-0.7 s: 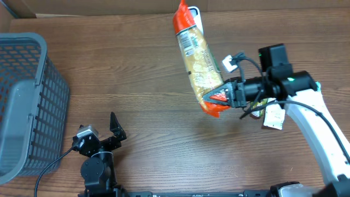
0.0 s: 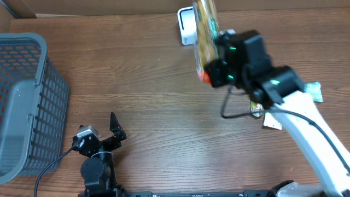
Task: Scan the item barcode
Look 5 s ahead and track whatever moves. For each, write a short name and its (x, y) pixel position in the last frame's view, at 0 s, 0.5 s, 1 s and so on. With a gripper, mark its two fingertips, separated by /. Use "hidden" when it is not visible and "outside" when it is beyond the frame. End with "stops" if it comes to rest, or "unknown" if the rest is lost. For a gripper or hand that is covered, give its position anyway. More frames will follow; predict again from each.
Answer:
spaghetti packet with orange ends: (206, 36) (206, 28) (207, 21) (208, 19) (204, 21) (205, 16) (234, 62) (247, 89) (245, 91) stops
right gripper: (205, 68)/(211, 63) (215, 52)/(216, 51) (225, 37)/(221, 39) (230, 34)/(224, 36) (226, 35)/(221, 37) (213, 33)/(218, 30) (229, 80)/(237, 77) (244, 109)/(249, 101) (259, 113)/(256, 99) (273, 137)/(264, 113) (268, 130)/(256, 111)

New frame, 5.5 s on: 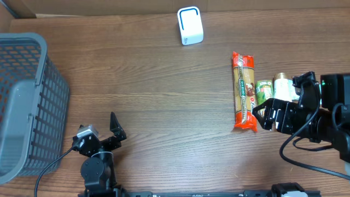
right gripper: (265, 129)/(253, 111) (264, 126)/(253, 108) (265, 121)/(253, 101) (253, 122)/(259, 104) (241, 123)/(265, 106) (236, 123)/(266, 108) stops

